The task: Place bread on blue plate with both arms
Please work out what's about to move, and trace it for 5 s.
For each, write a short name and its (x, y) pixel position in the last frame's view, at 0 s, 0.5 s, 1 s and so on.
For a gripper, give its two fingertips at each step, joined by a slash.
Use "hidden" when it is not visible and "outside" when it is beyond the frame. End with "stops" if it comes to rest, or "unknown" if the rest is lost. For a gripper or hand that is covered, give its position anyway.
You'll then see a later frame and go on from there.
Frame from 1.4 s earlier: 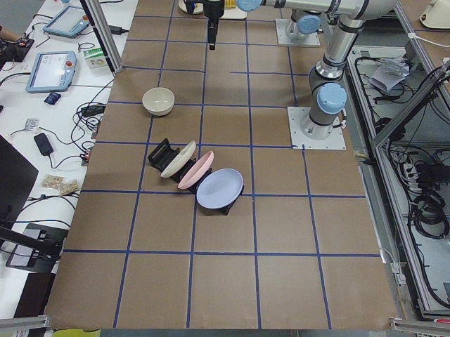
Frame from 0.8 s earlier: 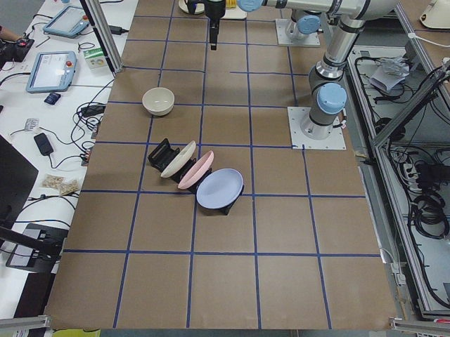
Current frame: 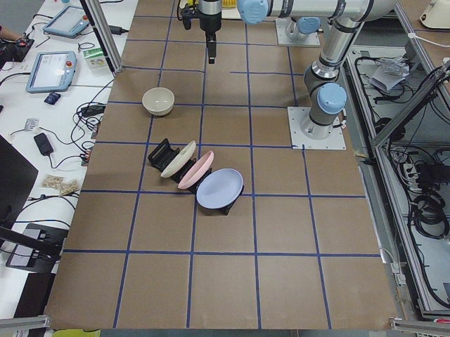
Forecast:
robot's left gripper: (211, 66)/(209, 52) (223, 122)/(212, 107) (236, 154)/(220, 140) (241, 186)/(221, 175) (246, 197)/(229, 188) (248, 202)/(232, 193) (245, 208)/(231, 199) (240, 207)/(230, 202) (232, 202)/(230, 201) (232, 199)/(232, 199) (236, 197)/(236, 197)
robot's right gripper: outside outside outside outside outside (222, 4)/outside (223, 8)/(225, 0) (224, 8)/(225, 3) (222, 2)/(222, 0) outside outside

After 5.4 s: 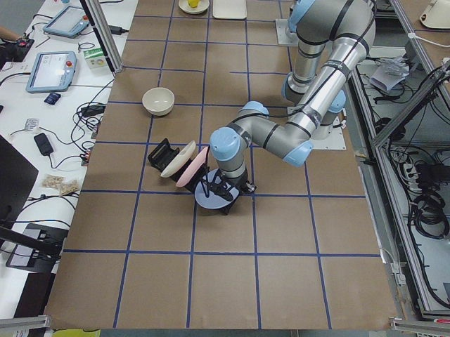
blue plate: (217, 188) (217, 188) (217, 189) (216, 189) (215, 189) (217, 188) (222, 187) (226, 182) (226, 148) (225, 114) (219, 91)
robot's left gripper: (242, 193)/(242, 193) (241, 193)/(241, 193) (238, 202)/(232, 198) (236, 201)/(230, 197) (234, 199)/(232, 198) (233, 198)/(233, 198) (238, 197)/(238, 197) (247, 191)/(247, 191) (252, 169)/(252, 169) (245, 127)/(245, 127) (225, 98)/(225, 98)

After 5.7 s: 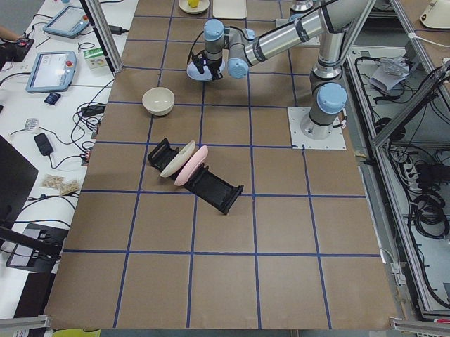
yellow ridged bread: hidden hidden hidden hidden (210, 49) (210, 60) (212, 63) (213, 67) stops
robot's left gripper: (214, 80)/(214, 80) (219, 77)/(219, 77) (213, 74)/(209, 66) (201, 74)/(198, 62) (207, 60)/(204, 48) (209, 61)/(206, 49) (209, 53)/(211, 41) (207, 47)/(211, 33) stops
robot's right gripper: outside outside (208, 4)/(208, 4) (209, 27)/(209, 26) (210, 49)/(210, 48) (209, 65)/(210, 64) (211, 72)/(212, 71) (211, 74)/(214, 67) (208, 70)/(212, 60) (203, 39)/(207, 31) (210, 9)/(212, 0)

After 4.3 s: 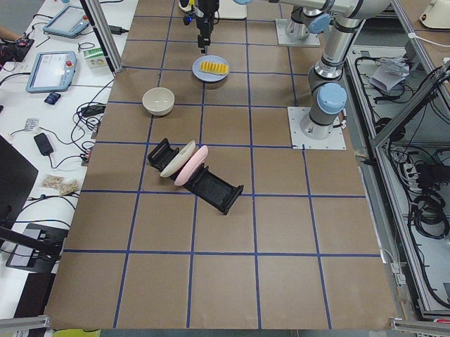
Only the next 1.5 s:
robot's right gripper: (204, 56)/(209, 47) (206, 20)/(209, 11) outside outside

